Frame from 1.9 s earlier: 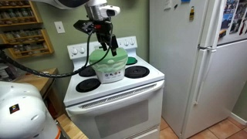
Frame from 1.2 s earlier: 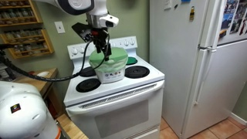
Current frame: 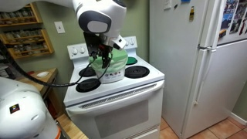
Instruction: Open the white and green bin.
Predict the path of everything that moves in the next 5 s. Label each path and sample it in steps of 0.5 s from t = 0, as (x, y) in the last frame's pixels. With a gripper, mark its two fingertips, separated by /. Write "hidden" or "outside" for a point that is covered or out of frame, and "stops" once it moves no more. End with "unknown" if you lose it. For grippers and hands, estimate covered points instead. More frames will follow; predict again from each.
gripper: (104, 68)/(100, 58) (105, 67)/(102, 56) (104, 66)/(102, 54) (107, 65)/(104, 53) (109, 66)/(106, 54) (110, 64)/(107, 53) (111, 61)/(108, 50) (112, 57)/(109, 45) (113, 50)/(110, 39) (114, 52)/(110, 41) (112, 62)/(109, 51)

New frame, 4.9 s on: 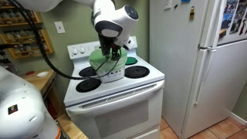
green bin lid: (108, 56) (108, 56) (108, 55) (108, 55) (107, 54) (107, 52) (106, 47) (105, 44) (104, 41) (103, 39) (102, 37)
gripper: (112, 60)/(109, 49) (111, 62)/(108, 51) (111, 63)/(107, 52) (111, 63)/(108, 51) (110, 59)/(107, 47) (109, 56)/(106, 44) (109, 51)/(105, 39) (110, 43)/(105, 32) (109, 36)/(103, 25) (110, 31)/(104, 20) (109, 27)/(103, 16)

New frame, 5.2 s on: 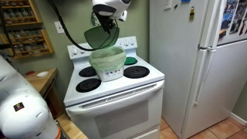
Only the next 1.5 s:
gripper: (108, 28)/(102, 17) (112, 29)/(106, 18) (114, 32)/(108, 23) (106, 34)/(100, 23)

